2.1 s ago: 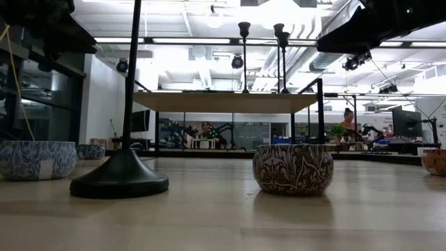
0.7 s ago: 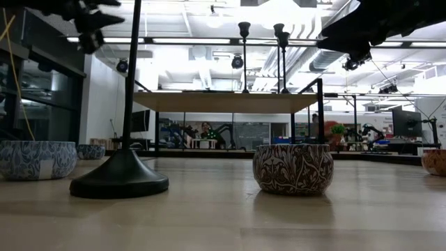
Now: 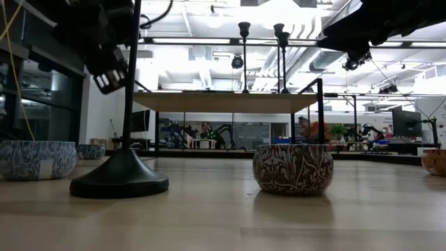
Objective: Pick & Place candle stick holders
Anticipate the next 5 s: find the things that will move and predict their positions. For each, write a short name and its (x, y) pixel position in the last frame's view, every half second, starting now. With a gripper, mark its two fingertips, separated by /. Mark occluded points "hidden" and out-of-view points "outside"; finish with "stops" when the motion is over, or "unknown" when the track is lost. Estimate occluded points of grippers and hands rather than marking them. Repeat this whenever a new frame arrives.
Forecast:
black candlestick holder: (128, 94) (128, 94) (128, 94) (128, 94) (129, 94) (141, 86) (172, 65) (202, 45) (228, 28) (233, 22) (236, 20)
robot's left gripper: (115, 60)/(106, 43) (118, 45)/(86, 10) (140, 34)/(94, 0) (173, 32)/outside (188, 13)/outside outside outside outside outside outside outside
robot's right gripper: (322, 33)/(316, 43) (322, 33)/(316, 43) (322, 33)/(317, 43) (322, 33)/(317, 43) (323, 32)/(317, 43) (324, 32)/(318, 43) (324, 32)/(318, 43) (324, 28)/(317, 40) (321, 6)/(311, 20) outside outside

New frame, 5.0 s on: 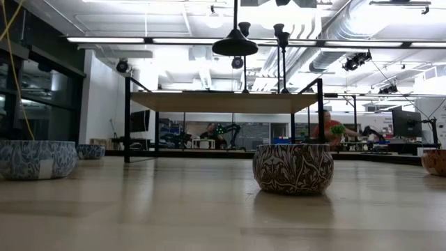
black candlestick holder: (236, 20) (235, 19) (235, 18) (242, 20) (257, 24) (261, 29) (264, 33) (254, 40) (237, 44) (232, 43) (238, 48)
robot's right gripper: outside outside outside outside outside (254, 8)/(254, 8) (261, 17)/(261, 17) (250, 28)/(251, 28) (233, 28)/(233, 28) (233, 40)/(233, 40) (236, 42)/(237, 42)

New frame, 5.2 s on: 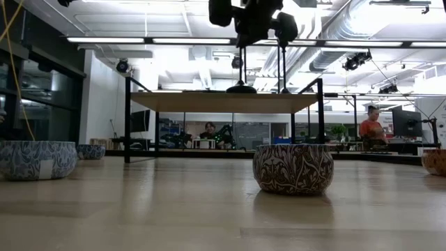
robot's right gripper: (240, 46)/(240, 46) (243, 49)/(244, 49) (244, 53)/(244, 53) (240, 51)/(240, 51) (239, 53)/(241, 53) (239, 58)/(244, 59) (240, 56)/(250, 57) (247, 53)/(256, 54) (262, 43)/(270, 45) (260, 43)/(268, 48) (273, 43)/(280, 51)

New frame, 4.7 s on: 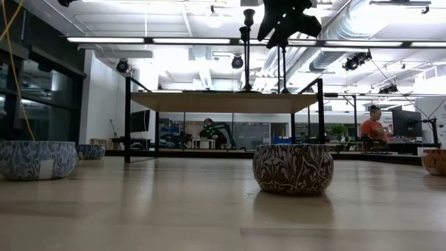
orange patterned bowl: (439, 162) (439, 162) (439, 162) (439, 162) (439, 162) (442, 162) (444, 162) (444, 162) (443, 162) (438, 158) (433, 155)
robot's right gripper: (260, 41)/(267, 48) (291, 45)/(297, 52) (350, 54)/(360, 55) (394, 97)/(407, 95) (424, 142)/(439, 138) (426, 155)/(442, 152) (426, 143)/(441, 139) (425, 153)/(440, 149) (432, 160)/outside (430, 159)/(439, 157) (436, 162)/(436, 162)

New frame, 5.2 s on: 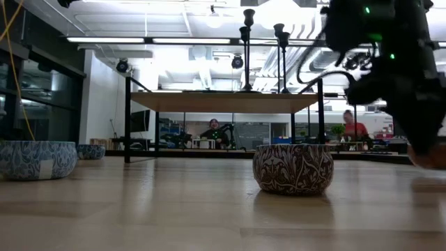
orange patterned bowl: (431, 153) (335, 118) (289, 99) (231, 116) (182, 131) (175, 147) (181, 151) (183, 152) (182, 154) (180, 158) (180, 158)
robot's right gripper: (424, 155)/(424, 155) (330, 108)/(330, 108) (287, 87)/(287, 87) (228, 108)/(228, 108) (179, 122)/(179, 122) (172, 142)/(172, 142) (174, 143)/(174, 143) (177, 143)/(177, 143) (177, 143)/(177, 144) (175, 141)/(179, 144) (182, 125)/(187, 130)

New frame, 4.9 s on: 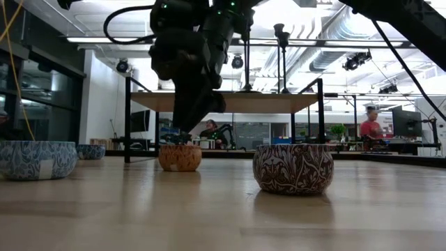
maroon floral patterned bowl: (293, 169) (293, 169) (293, 169) (293, 169) (293, 169) (293, 169) (293, 169) (295, 169) (299, 169) (307, 160) (267, 128)
robot's right gripper: (177, 127)/(183, 132) (208, 126)/(212, 132) (234, 122)/(236, 125) (288, 112)/(291, 119) (310, 125)/(314, 132) (297, 121)/(311, 130) (301, 142)/(316, 149) (303, 147)/(318, 153) (311, 153)/(322, 158) (320, 156)/(320, 156) (285, 130)/(285, 130)

